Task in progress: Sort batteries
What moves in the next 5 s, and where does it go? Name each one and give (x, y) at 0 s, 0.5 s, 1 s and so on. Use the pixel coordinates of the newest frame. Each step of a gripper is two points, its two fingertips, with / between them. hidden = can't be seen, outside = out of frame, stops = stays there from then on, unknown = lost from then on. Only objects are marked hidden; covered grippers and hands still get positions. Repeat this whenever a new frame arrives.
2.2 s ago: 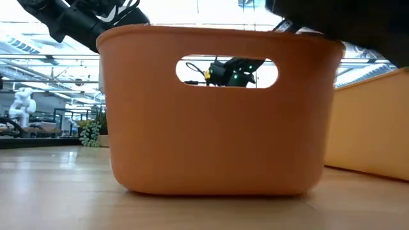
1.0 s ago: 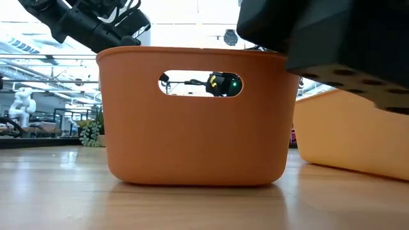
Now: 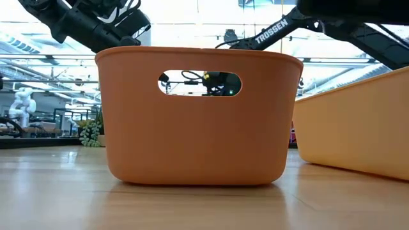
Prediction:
left gripper: (165, 83)/(170, 77) (164, 84)/(169, 78) (164, 84)/(169, 78) (164, 85)/(169, 79) (164, 85)/(169, 80) (164, 85)/(169, 80) (164, 84)/(169, 79) (166, 81)/(170, 76) (168, 78)/(172, 73) (169, 75)/(174, 70) (174, 74)/(180, 70)
right gripper: (221, 143)/(235, 143) (219, 149)/(232, 149) (219, 150)/(232, 150) (221, 147)/(234, 147) (223, 151)/(234, 151) (226, 153)/(232, 153) (230, 124)/(235, 124) (269, 88)/(275, 88) (308, 82)/(315, 81) (349, 104)/(358, 103) (350, 102)/(359, 101)

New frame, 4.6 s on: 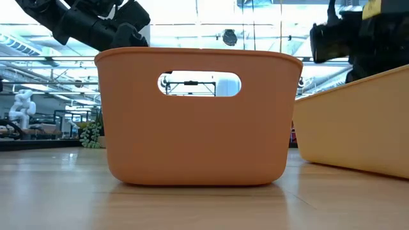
left gripper: (169, 74)/(174, 69) (175, 74)/(182, 70) (181, 75)/(190, 72) stops
right gripper: (358, 110)/(367, 109) (348, 101)/(357, 99) (337, 91)/(348, 90) (322, 110)/(333, 109) (307, 128)/(318, 128) (300, 138)/(312, 138) (295, 147)/(307, 147) (295, 146)/(307, 146) (295, 146)/(307, 146) (289, 139)/(300, 139) (282, 139)/(294, 139)

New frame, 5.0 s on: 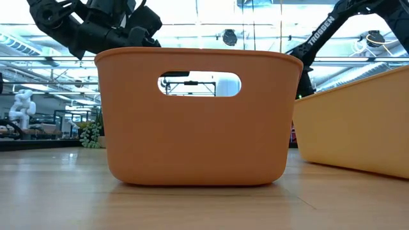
right gripper: (282, 139)/(294, 139) (280, 146)/(290, 146) (277, 151)/(288, 151) (277, 150)/(288, 150) (277, 149)/(288, 149) (277, 150)/(287, 150) (277, 151)/(286, 151) (283, 142)/(293, 142) (296, 134)/(309, 134) (309, 127)/(324, 127) (315, 119)/(331, 120)

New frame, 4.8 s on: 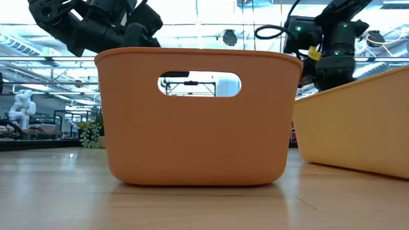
yellow plastic bin: (359, 125) (359, 125) (359, 125) (356, 126) (348, 127) (340, 129) (348, 127) (351, 125) stops
right gripper: (317, 123)/(334, 123) (313, 114)/(327, 115) (309, 106)/(321, 107) (312, 112)/(326, 113) (315, 124)/(328, 125) (318, 136)/(331, 137) (316, 135)/(330, 136) (316, 120)/(330, 122) (291, 87)/(300, 87) (295, 114)/(307, 114) (288, 135)/(300, 135)

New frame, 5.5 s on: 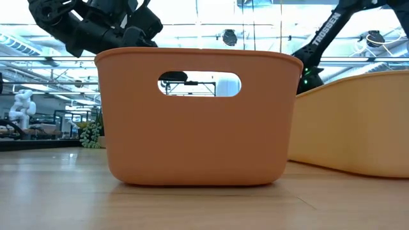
left gripper: (179, 80)/(187, 78) (179, 80)/(187, 78) (179, 80)/(187, 78) (179, 80)/(187, 78) (179, 81)/(187, 78) (179, 82)/(187, 79) (178, 82)/(187, 80) (178, 82)/(187, 80) (178, 82)/(187, 80) (184, 68)/(189, 62) (190, 57)/(192, 48)
right gripper: (289, 141)/(302, 141) (282, 147)/(294, 147) (279, 150)/(291, 150) (273, 148)/(285, 148) (267, 151)/(278, 151) (264, 153)/(274, 153) (266, 153)/(272, 153) (265, 151)/(270, 151) (263, 135)/(268, 135) (267, 94)/(272, 94) (249, 64)/(253, 66)

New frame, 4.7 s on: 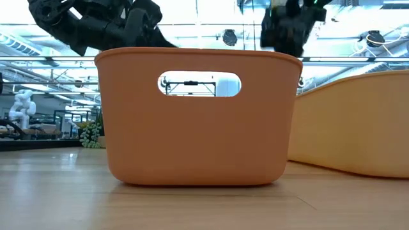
slim copper-coloured battery: hidden hidden (204, 45) (198, 44) (192, 44) (189, 43) (189, 43) (188, 33) (195, 57) (203, 91) hidden
left gripper: (187, 63)/(190, 55) (192, 54)/(193, 44) (197, 45)/(195, 33) (197, 46)/(194, 34) (196, 46)/(194, 35) (196, 46)/(195, 38) (196, 45)/(195, 41) (190, 35)/(194, 31) (192, 59)/(200, 54) (201, 101)/(213, 98) (202, 110)/(221, 107)
right gripper: (268, 78)/(273, 78) (236, 55)/(240, 58) (203, 33)/(206, 39) (196, 33)/(200, 39) (190, 34)/(193, 39) (187, 33)/(190, 40) (194, 27)/(196, 36) (230, 36)/(234, 45) (272, 67)/(282, 72) (282, 78)/(295, 82) (283, 77)/(296, 80)

